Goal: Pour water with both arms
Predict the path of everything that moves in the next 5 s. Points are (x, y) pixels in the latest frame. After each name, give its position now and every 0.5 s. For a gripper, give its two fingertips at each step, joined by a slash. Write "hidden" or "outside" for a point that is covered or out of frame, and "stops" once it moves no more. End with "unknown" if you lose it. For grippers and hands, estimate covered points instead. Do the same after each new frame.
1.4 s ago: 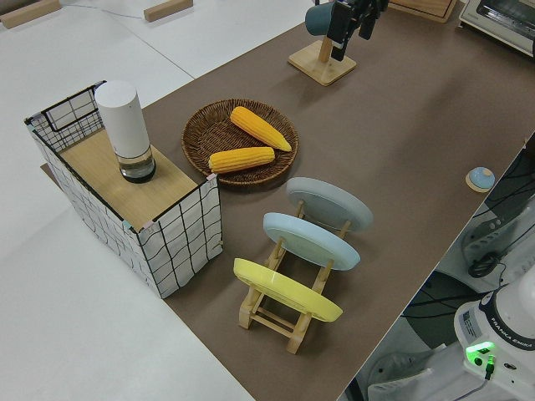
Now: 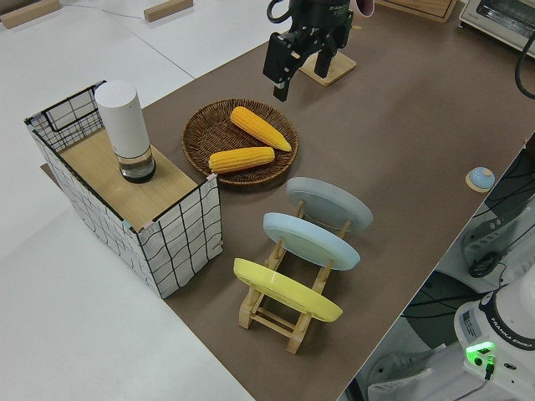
left gripper: (280, 99)/(320, 76) (221, 133)/(259, 104) (162, 167)/(198, 131) (133, 170)/(167, 133) (125, 154)/(157, 117) (117, 168)/(147, 128) (113, 171)/(144, 130) (110, 171)/(141, 129) (105, 168)/(137, 126) (100, 164)/(131, 123) (98, 162)/(129, 123)

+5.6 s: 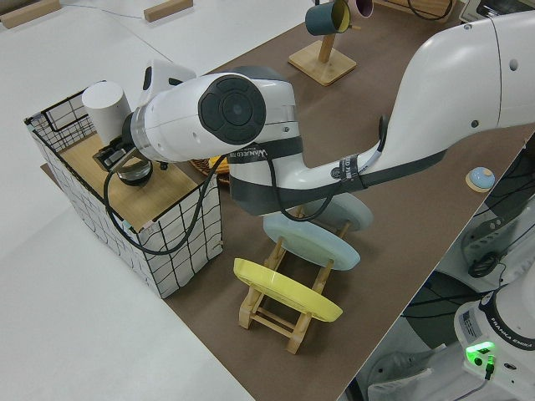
clear bottle with white sleeve: (118, 133) (117, 132) (117, 131) (116, 130) (115, 128) (114, 126) (114, 121) stops
left gripper: (99, 160)/(127, 124) (98, 159)/(126, 126) (97, 158)/(125, 127) (96, 157)/(124, 128) (96, 156)/(123, 126) (95, 154)/(122, 124) (94, 150)/(121, 119) stops

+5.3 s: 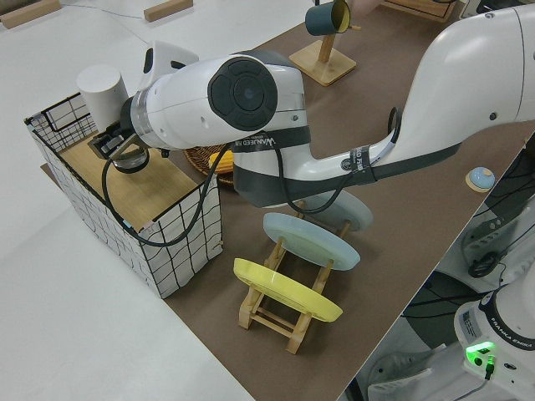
clear bottle with white sleeve: (113, 119) (121, 104) (129, 89) (139, 74) (168, 63) (199, 53) (232, 46) (265, 45) (296, 52) (319, 67) (340, 80)
pink mug: (365, 3) (368, 2) (371, 1) (374, 0) hidden hidden hidden hidden (407, 44) (396, 82) (385, 115)
left gripper: (93, 147)/(120, 117) (102, 133)/(129, 103) (111, 118)/(137, 89) (122, 104)/(147, 75) (153, 92)/(176, 64) (185, 81)/(205, 54) (218, 71)/(235, 46) (251, 71)/(266, 47) (281, 78)/(295, 55) (304, 92)/(317, 69) (325, 104)/(335, 81)
right gripper: outside outside outside outside outside outside outside outside (424, 36)/(415, 30) (412, 72)/(403, 66) (401, 104)/(391, 98)

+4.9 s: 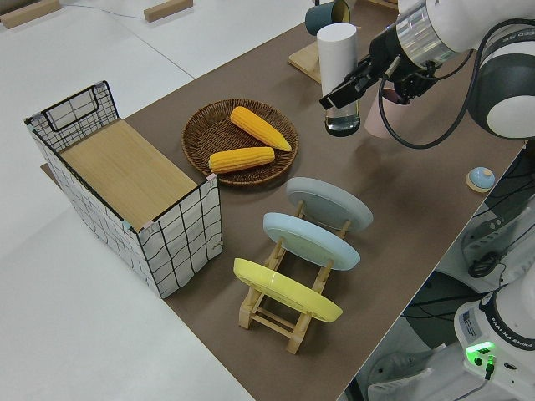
clear bottle with white sleeve: (339, 79) (342, 83) (344, 87) (345, 89) (345, 89) (345, 90) (347, 90) (361, 86) (375, 83) (388, 80) (396, 79)
pink mug: (385, 114) (380, 120) (375, 125) (372, 129) (373, 132) stops
left gripper: (324, 104)/(335, 81) (327, 107)/(337, 84) (329, 110)/(339, 88) (330, 113)/(340, 90) (330, 113)/(340, 90) (330, 113)/(340, 90) (332, 113)/(342, 91) (346, 108)/(356, 87) (361, 104)/(370, 84) (373, 100)/(383, 81) (381, 98)/(390, 79)
right gripper: (402, 103)/(392, 98) (397, 109)/(387, 103) (393, 115)/(382, 108) (391, 118)/(377, 112) (394, 116)/(373, 112) (396, 110)/(371, 105) (397, 95)/(371, 85) outside outside outside outside

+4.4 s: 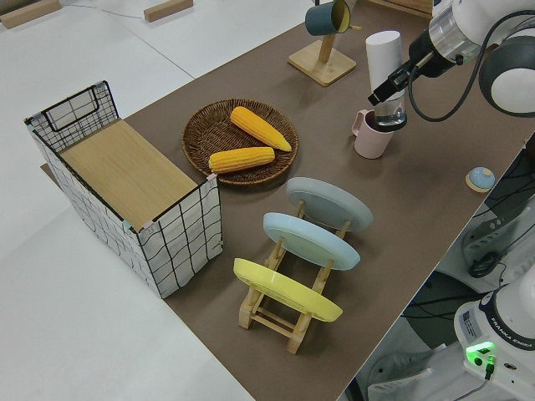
clear bottle with white sleeve: (386, 80) (394, 79) (401, 79) (408, 86) (412, 97) (412, 108) (411, 118) (413, 124) (415, 129) (417, 134) (423, 132)
left gripper: (372, 100)/(381, 81) (380, 98)/(389, 79) (386, 98)/(395, 79) (393, 104)/(403, 85) (398, 114)/(407, 95) (399, 124)/(408, 104) (399, 134)/(409, 114) (402, 140)/(412, 119) (406, 145)/(416, 124) (409, 149)/(420, 129) (415, 149)/(426, 128)

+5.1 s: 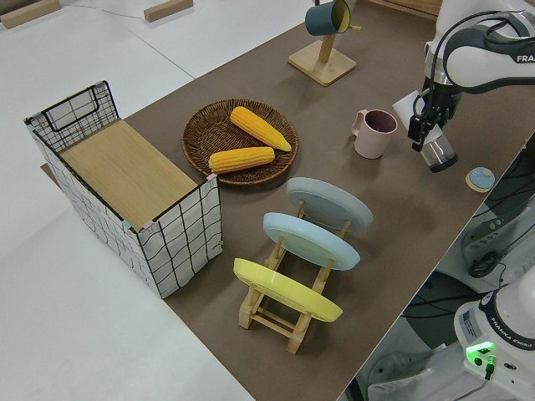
clear bottle with white sleeve: (425, 131) (424, 131) (423, 128) (420, 126) (415, 124) (406, 119) (382, 106) (346, 76) (296, 44) (232, 37) (193, 33)
left gripper: (417, 148)/(428, 127) (416, 147)/(427, 126) (416, 145)/(427, 125) (412, 143)/(422, 122) (405, 141)/(415, 120) (395, 136)/(405, 116) (371, 125)/(382, 104) (333, 97)/(345, 75) (280, 67)/(296, 43) (215, 61)/(235, 35) (176, 58)/(198, 30)

